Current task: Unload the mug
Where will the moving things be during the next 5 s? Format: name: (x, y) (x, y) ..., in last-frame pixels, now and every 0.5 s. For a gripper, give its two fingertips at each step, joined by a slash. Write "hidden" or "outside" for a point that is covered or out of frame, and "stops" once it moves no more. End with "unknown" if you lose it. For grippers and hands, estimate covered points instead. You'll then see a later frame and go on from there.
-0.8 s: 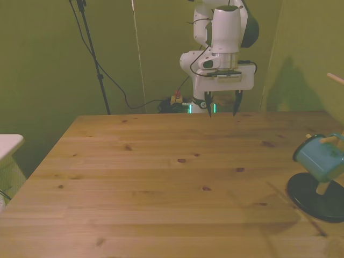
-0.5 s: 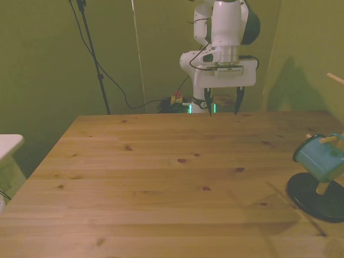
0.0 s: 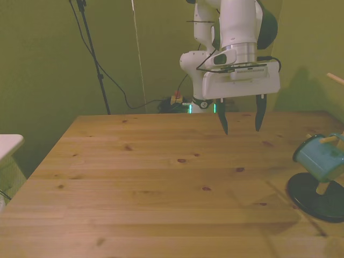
teal enamel mug: (320, 158) (320, 158) (320, 158) (321, 159) (322, 160) (323, 161) (324, 160) (323, 154) (319, 147) (306, 145) (284, 143)
gripper: (220, 122)/(248, 120) (245, 145)/(275, 141) (271, 161)/(301, 153) (283, 175)/(312, 164) (290, 177)/(318, 164) (296, 174)/(312, 165) (301, 166)/(304, 163) (300, 156)/(300, 156) (299, 147)/(300, 146) (289, 145)/(289, 145) (267, 150)/(267, 150)

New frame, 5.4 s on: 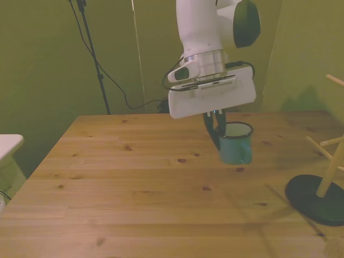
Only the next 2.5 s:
teal enamel mug: (235, 143) (191, 147) (191, 154) stops
gripper: (215, 146)/(215, 146) (178, 148)/(178, 148) (179, 154)/(179, 154) (181, 156)/(181, 156) (180, 156)/(180, 156) (174, 140)/(182, 140)

